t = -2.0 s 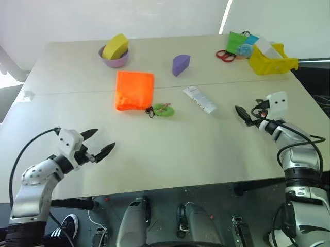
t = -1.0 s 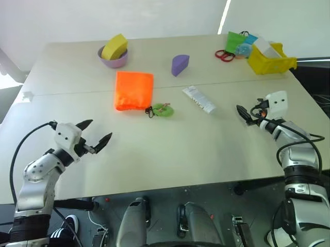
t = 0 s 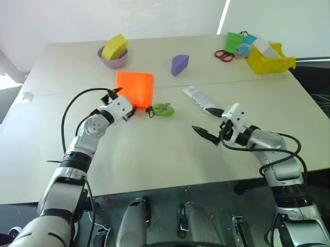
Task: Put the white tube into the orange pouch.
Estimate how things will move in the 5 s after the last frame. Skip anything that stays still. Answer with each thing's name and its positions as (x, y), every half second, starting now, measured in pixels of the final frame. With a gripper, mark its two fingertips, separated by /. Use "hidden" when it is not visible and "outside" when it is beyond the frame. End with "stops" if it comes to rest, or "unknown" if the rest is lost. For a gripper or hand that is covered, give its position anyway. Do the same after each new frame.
orange drawstring pouch: (135, 91) (135, 90) (135, 94) (132, 108) (132, 120) (131, 121) (130, 121) (129, 121) stops
white tube: (200, 100) (200, 100) (200, 100) (200, 100) (200, 100) (200, 100) (200, 100) (197, 99) (192, 121) (165, 137) (146, 138)
green plush drawstring charm: (163, 110) (163, 110) (163, 110) (162, 112) (162, 117) (161, 117) (161, 117) (160, 117) stops
left gripper: (123, 88)/(137, 105) (129, 99)/(134, 103) (131, 105)/(134, 108) (136, 121)/(138, 122) (134, 130)/(136, 132) (131, 129)/(133, 131) (134, 133)/(136, 134) stops
right gripper: (192, 126)/(205, 109) (193, 125)/(207, 108) (195, 123)/(209, 107) (195, 122)/(210, 105) (195, 122)/(210, 105) (197, 117)/(211, 104) (199, 107)/(211, 99) (202, 111)/(211, 103) (203, 135)/(213, 125) (178, 150)/(187, 137) (157, 148)/(166, 136)

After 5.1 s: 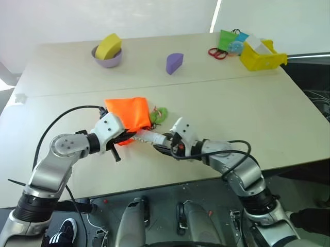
orange drawstring pouch: (128, 119) (128, 114) (126, 111) (128, 111) (128, 111) (129, 113) (129, 114) (126, 116) (126, 116) stops
white tube: (143, 136) (141, 126) (142, 118) (133, 117) (131, 116) (128, 119) (125, 123) (122, 124) hidden hidden hidden
green plush drawstring charm: (158, 115) (160, 114) (160, 111) (161, 111) (162, 112) (161, 115) (160, 119) (155, 119) (156, 119) (160, 119) (180, 119)
left gripper: (135, 131)/(137, 133) (134, 129)/(136, 130) (135, 127)/(137, 129) (138, 124)/(140, 126) (139, 123)/(141, 125) (137, 127)/(139, 129) (135, 132)/(137, 133) (131, 135)/(133, 137) (133, 136)/(135, 137) (134, 135)/(136, 137) (136, 136)/(137, 138)
right gripper: (153, 146)/(162, 134) (148, 133)/(157, 125) (148, 125)/(158, 118) (138, 128)/(145, 116) (138, 127)/(144, 115) (143, 135)/(150, 120) (148, 144)/(157, 126) (162, 115)/(175, 104) (153, 114)/(166, 106) (161, 119)/(167, 112) (182, 116)/(185, 114)

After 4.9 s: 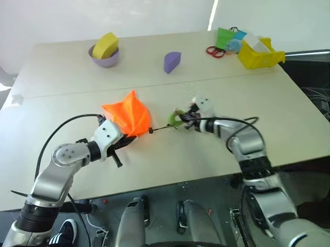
orange drawstring pouch: (128, 116) (131, 118) (135, 121) (136, 121) (137, 121) (139, 121) stops
green plush drawstring charm: (177, 119) (192, 119) (197, 113) (199, 112) (197, 114) (203, 114) (202, 120) (203, 120) (202, 125) stops
left gripper: (135, 135)/(137, 137) (137, 139)/(139, 140) (136, 135)/(143, 147) (128, 133)/(135, 146) (155, 119)/(162, 134) (171, 117)/(177, 131) (178, 113)/(184, 126) (175, 120)/(179, 133) (174, 123)/(177, 136) stops
right gripper: (179, 116)/(182, 114) (195, 117)/(199, 114) (201, 110)/(203, 108) (203, 109)/(206, 106) (201, 111)/(204, 108) (207, 111)/(210, 109) (205, 118)/(208, 116) (207, 118)/(210, 116) (205, 123)/(208, 121) stops

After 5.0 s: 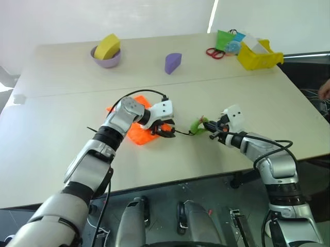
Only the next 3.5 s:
orange drawstring pouch: (140, 120) (140, 120) (140, 120) (139, 120) (135, 120) (130, 122) (132, 123) (133, 123)
green plush drawstring charm: (200, 127) (200, 127) (199, 127) (200, 125) (205, 118) (208, 114) (210, 116) (204, 120)
left gripper: (175, 124)/(176, 136) (175, 128)/(176, 133) (175, 128)/(176, 133) (173, 130)/(174, 134) (163, 135)/(164, 139) (145, 144)/(144, 149) (150, 133)/(151, 154) (131, 112)/(142, 132)
right gripper: (203, 124)/(206, 122) (203, 124)/(206, 122) (203, 124)/(206, 122) (203, 122)/(206, 120) (208, 116)/(211, 114) (212, 112)/(215, 109) (213, 113)/(227, 108) (214, 134)/(226, 119)

